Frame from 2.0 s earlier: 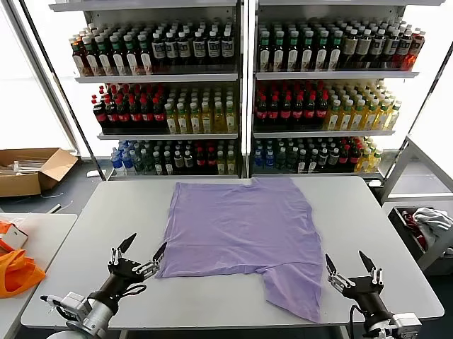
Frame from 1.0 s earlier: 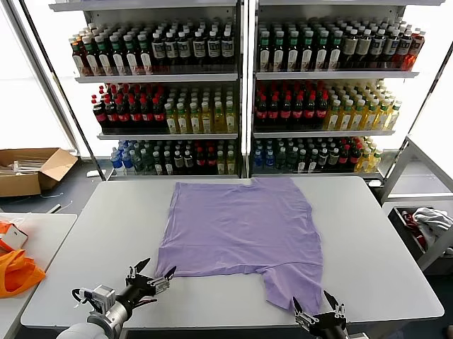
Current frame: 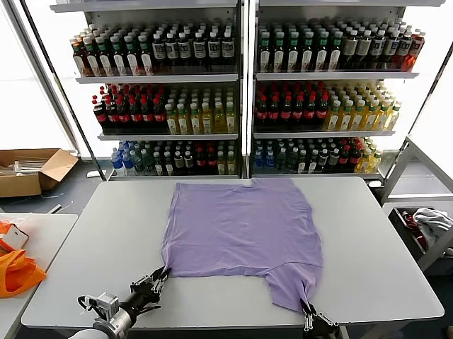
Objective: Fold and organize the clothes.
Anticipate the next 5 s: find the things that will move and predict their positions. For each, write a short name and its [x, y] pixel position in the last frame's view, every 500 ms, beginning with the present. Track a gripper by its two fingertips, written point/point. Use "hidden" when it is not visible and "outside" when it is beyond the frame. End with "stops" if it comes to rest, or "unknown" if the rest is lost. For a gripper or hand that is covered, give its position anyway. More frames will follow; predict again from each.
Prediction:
purple t-shirt: [248, 237] [248, 238] [245, 246] [243, 237] [241, 227] [240, 222] [240, 222] [241, 222] [241, 222] [241, 224] [236, 232]
robot's left gripper: [167, 272]/[169, 273] [165, 268]/[167, 269] [156, 269]/[158, 270] [157, 256]/[158, 256] [162, 233]/[163, 234] [153, 224]/[163, 226] [141, 226]/[165, 230] [150, 236]/[173, 239] [159, 244]/[169, 245] [164, 247]/[165, 247] [154, 255]/[155, 255]
robot's right gripper: [307, 298]/[304, 299] [306, 298]/[304, 298] [308, 298]/[306, 299] [311, 255]/[309, 255] [302, 223]/[300, 224] [299, 218]/[285, 220] [319, 232]/[292, 235] [320, 252]/[296, 254] [309, 255]/[302, 255] [303, 257]/[301, 257] [304, 268]/[302, 269]

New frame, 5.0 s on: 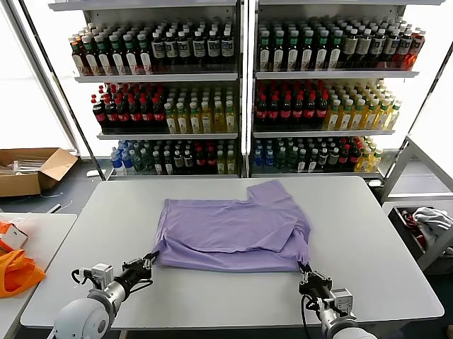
purple t-shirt: [236, 232] [233, 249] [230, 261] [229, 266] stops
robot's left gripper: [154, 255]/[155, 255] [144, 285]/[146, 285] [126, 286]/[137, 288] [116, 254]/[141, 261] [132, 230]/[153, 237] [141, 221]/[161, 227] [147, 225]/[160, 229] [154, 233]/[156, 233] [157, 232]/[158, 232] [154, 225]/[155, 225] [153, 228]/[154, 228]
robot's right gripper: [304, 268]/[302, 269] [302, 295]/[300, 296] [319, 286]/[303, 289] [339, 241]/[311, 247] [315, 208]/[293, 213] [300, 199]/[279, 204] [288, 198]/[269, 202] [276, 204]/[269, 205] [271, 204]/[269, 204] [274, 200]/[272, 200] [283, 212]/[282, 212]

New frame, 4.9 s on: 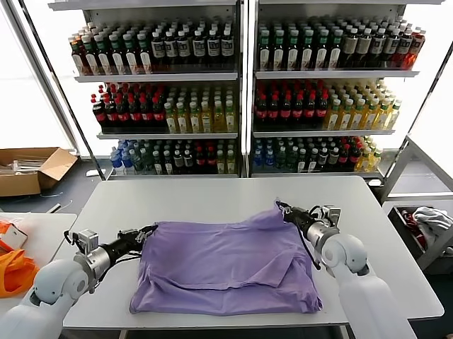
purple t-shirt: [228, 266] [226, 275] [226, 281] [226, 284] [227, 284] [229, 284] [230, 284] [205, 278] [148, 267] [139, 263] [160, 266]
robot's left gripper: [154, 226]/[155, 226] [144, 247]/[145, 248] [134, 276]/[138, 278] [121, 262]/[141, 269] [122, 274]/[151, 273] [134, 287]/[157, 283] [146, 287]/[153, 286] [125, 264]/[127, 264] [52, 238]/[54, 238] [97, 222]/[99, 223] [164, 240]/[166, 240]
robot's right gripper: [281, 207]/[280, 207] [294, 235]/[292, 235] [301, 267]/[298, 267] [327, 251]/[307, 253] [351, 253]/[321, 255] [356, 252]/[326, 254] [359, 249]/[329, 250] [362, 239]/[332, 240] [359, 236]/[329, 238] [358, 237]/[328, 239] [364, 240]/[334, 241]

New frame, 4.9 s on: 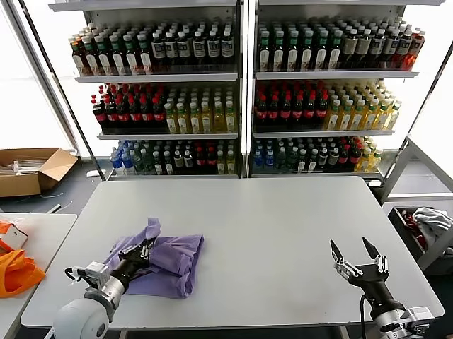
purple t-shirt: [158, 266] [166, 267] [168, 268] [168, 268] [168, 268] [169, 268] [170, 268] [171, 268] [134, 254] [80, 232] [140, 241]
robot's left gripper: [156, 237]/[158, 237] [180, 248]/[182, 248] [177, 242]/[190, 246] [127, 222]/[154, 227] [106, 245]/[133, 246] [114, 256]/[141, 257] [127, 256]/[144, 257] [136, 256]/[138, 256] [96, 234]/[98, 234] [57, 206]/[60, 206] [164, 237]/[166, 238]
robot's right gripper: [364, 240]/[334, 241] [363, 241]/[332, 242] [361, 240]/[330, 241] [358, 241]/[328, 243] [354, 239]/[324, 241] [352, 236]/[322, 239] [355, 236]/[324, 239] [356, 236]/[325, 238] [353, 235]/[323, 237] [350, 238]/[320, 240] [343, 243]/[313, 246]

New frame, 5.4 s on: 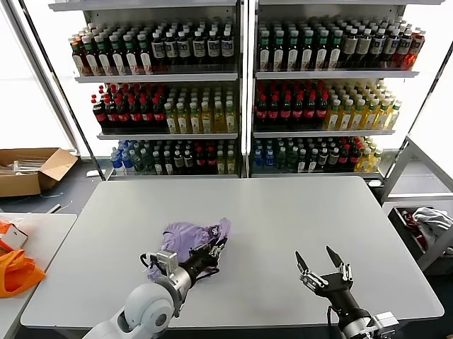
purple t-shirt: [188, 249] [202, 254] [200, 254] [197, 255] [220, 250] [254, 243] stops
robot's left gripper: [220, 237]/[224, 237] [207, 206]/[224, 208] [177, 196]/[201, 198] [167, 194]/[191, 195] [163, 193]/[186, 194] [163, 194]/[187, 194] [163, 194]/[187, 194] [161, 198]/[186, 199] [161, 199]/[185, 200] [153, 201]/[178, 203] [133, 213]/[161, 216]
robot's right gripper: [327, 249]/[298, 253] [290, 254]/[266, 254] [247, 262]/[230, 257] [228, 262]/[225, 261] [257, 247]/[255, 247] [296, 234]/[289, 234] [301, 212]/[279, 213] [258, 226]/[234, 232] [268, 209]/[242, 215] [324, 203]/[294, 206] [381, 228]/[347, 227]

